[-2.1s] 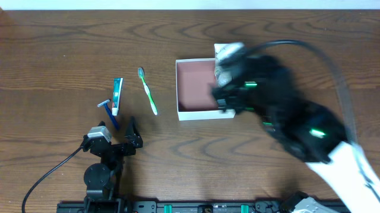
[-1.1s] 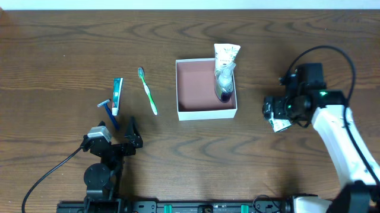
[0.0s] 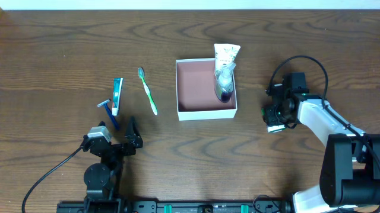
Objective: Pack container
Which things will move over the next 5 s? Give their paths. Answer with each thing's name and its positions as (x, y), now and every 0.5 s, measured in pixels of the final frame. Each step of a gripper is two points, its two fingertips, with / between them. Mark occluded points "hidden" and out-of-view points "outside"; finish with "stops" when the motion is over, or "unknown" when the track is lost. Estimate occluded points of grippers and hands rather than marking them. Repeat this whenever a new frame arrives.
small green and white soap box: (274, 119) (267, 106) (256, 95) (224, 92) (212, 98) (212, 103) stops
robot's left gripper: (104, 121)/(132, 119) (104, 121)/(132, 119) (104, 121)/(132, 119) (104, 121)/(132, 119) (104, 121)/(132, 119) (104, 121)/(132, 119) (104, 121)/(132, 119) (104, 121)/(132, 119) (102, 121)/(131, 119) (102, 126)/(129, 120) (97, 126)/(128, 118)
robot's right gripper: (266, 120)/(278, 117) (261, 117)/(272, 115) (249, 96)/(261, 92) (211, 100)/(219, 88) (209, 102)/(214, 90) (210, 108)/(216, 88) (200, 113)/(207, 92) (239, 79)/(267, 69) (291, 74)/(321, 84) (293, 78)/(322, 89) (293, 78)/(321, 89)

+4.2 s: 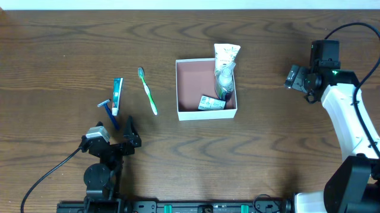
teal toothpaste tube: (117, 96) hidden hidden hidden hidden (117, 96) (121, 95) (125, 94) stops
robot's left gripper: (101, 121)/(130, 119) (99, 130)/(127, 123) (100, 115)/(132, 107) (114, 113)/(141, 106) (104, 94)/(132, 91) (110, 95)/(136, 94) (114, 97)/(136, 97) (121, 97)/(129, 97) (121, 98)/(127, 97) (120, 92)/(127, 91) (119, 94)/(130, 93)

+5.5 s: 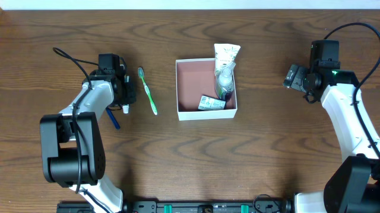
teal toothpaste tube: (125, 94) (125, 94) (125, 94) (125, 94) (132, 88) (150, 74) (165, 70) (177, 83) (189, 95) stops
robot's left gripper: (121, 95)/(129, 94) (120, 94)/(130, 93) (120, 93)/(130, 92) (122, 94)/(128, 93) (124, 94)/(126, 94) (132, 71)/(134, 71) (180, 79)/(182, 78) (185, 84)/(195, 83) (162, 75)/(173, 72) (136, 81)/(148, 78) (138, 90)/(149, 87)

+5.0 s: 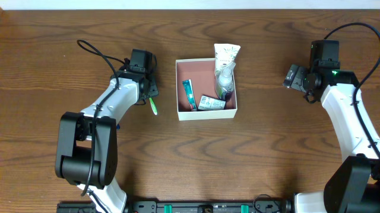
green and white toothbrush: (147, 91) (147, 91) (146, 88) (144, 86) (155, 84) (176, 84) (188, 85) (189, 88) (189, 90) stops
robot's left gripper: (138, 90)/(149, 87) (139, 92)/(150, 90) (144, 92)/(146, 91) (143, 92)/(144, 92) (163, 76)/(164, 76) (190, 84)/(190, 84) (184, 86)/(198, 85) (152, 88)/(167, 86) (115, 116)/(129, 109) (109, 125)/(121, 117) (109, 122)/(121, 114)

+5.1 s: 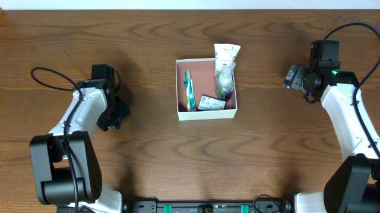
blue disposable razor: (110, 114) hidden hidden hidden hidden (170, 79) (191, 82) (197, 89) (198, 94) stops
robot's left gripper: (109, 122)/(121, 114) (112, 126)/(123, 118) (111, 121)/(122, 114) (115, 117)/(116, 116) (132, 106)/(133, 106) (178, 93)/(179, 93) (194, 94)/(195, 94) (189, 90)/(202, 93) (155, 84)/(184, 91) (93, 122)/(133, 125) (85, 149)/(124, 151)

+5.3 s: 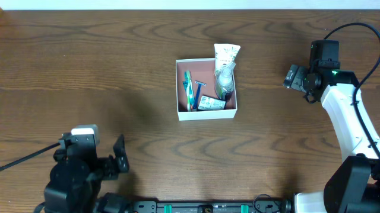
robot's left gripper: (85, 138)/(124, 139) (98, 117)/(133, 120) (111, 113)/(144, 120) (118, 118)/(148, 126) stops
robot's right gripper: (292, 78)/(321, 89) (292, 78)/(321, 89) (292, 78)/(321, 89) (292, 78)/(321, 89) (292, 78)/(321, 89) (292, 78)/(321, 89) (295, 64)/(327, 76) (297, 85)/(329, 94) (281, 113)/(311, 115) (277, 119)/(306, 119) (274, 120)/(305, 118)

